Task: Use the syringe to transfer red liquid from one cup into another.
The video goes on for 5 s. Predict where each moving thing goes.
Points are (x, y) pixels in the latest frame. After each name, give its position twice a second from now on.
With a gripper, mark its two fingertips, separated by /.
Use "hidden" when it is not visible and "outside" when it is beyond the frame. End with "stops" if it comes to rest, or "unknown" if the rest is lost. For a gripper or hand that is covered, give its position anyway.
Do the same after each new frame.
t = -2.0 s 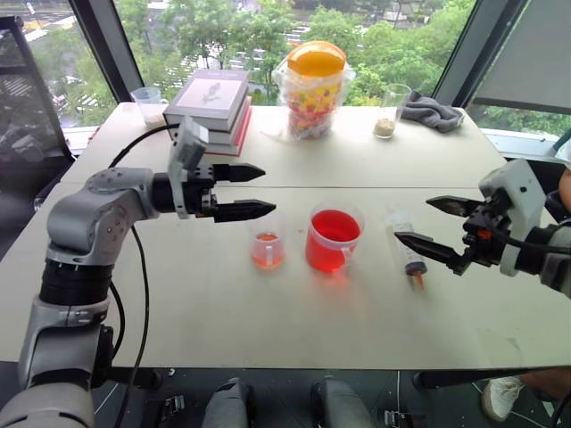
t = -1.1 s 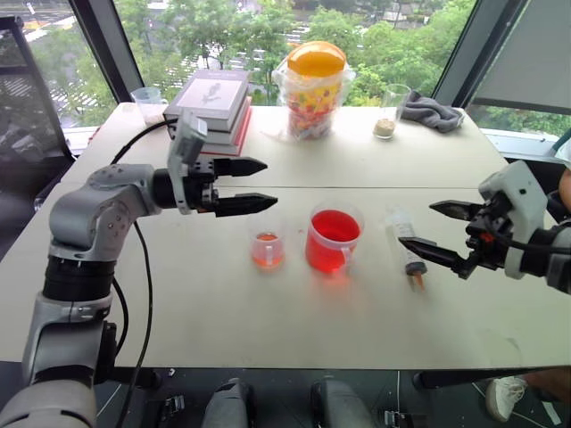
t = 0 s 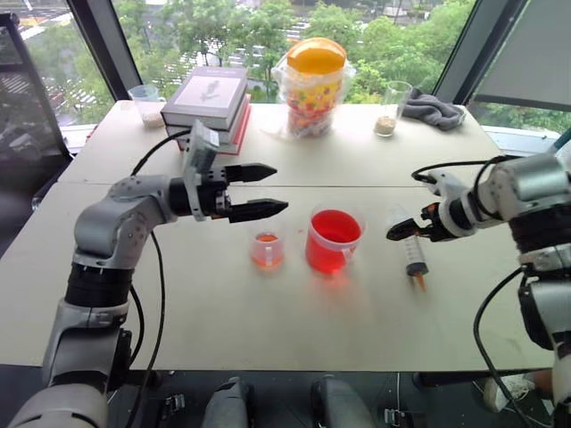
clear plastic syringe with orange tip: (407, 244) (412, 244) (405, 193) (370, 192) (343, 192) (340, 195) (342, 195) (345, 189) (346, 185) (344, 181) (338, 172)
left gripper: (289, 204)/(277, 170) (287, 209)/(274, 174) (290, 204)/(277, 170) (303, 193)/(292, 158) (320, 177)/(311, 142) (358, 160)/(344, 131) (367, 154)/(365, 149) (373, 144)/(371, 139) (374, 137)/(372, 133) (373, 131)/(371, 127) (341, 121)/(331, 87)
right gripper: (386, 237)/(394, 227) (392, 237)/(396, 229) (386, 188)/(393, 185) (352, 185)/(370, 179) (325, 184)/(352, 175) (320, 188)/(347, 178) (323, 190)/(349, 179) (327, 185)/(353, 175) (327, 185)/(353, 176) (326, 185)/(352, 174) (318, 176)/(344, 166)

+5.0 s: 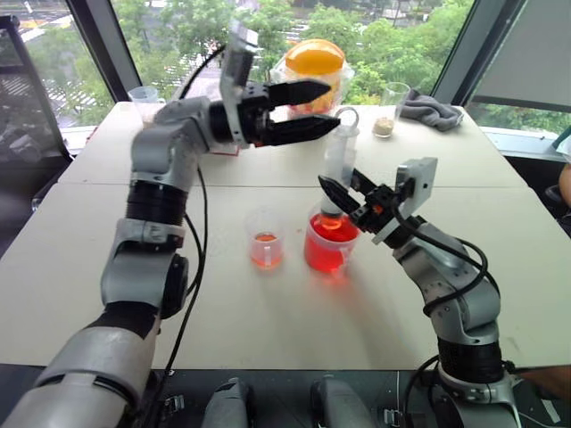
clear plastic syringe with orange tip: (338, 172) (315, 175) (292, 178) (273, 181) (269, 183) (265, 185) (263, 187) (265, 179) (267, 173) (368, 131) (413, 220)
left gripper: (341, 121)/(331, 87) (324, 124)/(313, 93) (307, 128)/(294, 99) (293, 128)/(281, 107) (288, 132)/(282, 119) (284, 136)/(282, 130) (283, 144)/(281, 139) (284, 163)/(272, 132) (257, 186)/(247, 155) (267, 208)/(257, 174) (278, 221)/(270, 186)
right gripper: (318, 176)/(344, 166) (295, 179)/(320, 168) (272, 183)/(297, 170) (254, 185)/(277, 172) (250, 186)/(273, 172) (246, 186)/(269, 172) (244, 185)/(268, 171) (248, 177)/(271, 163) (247, 169)/(273, 157) (351, 115)/(369, 111) (393, 210)/(400, 203)

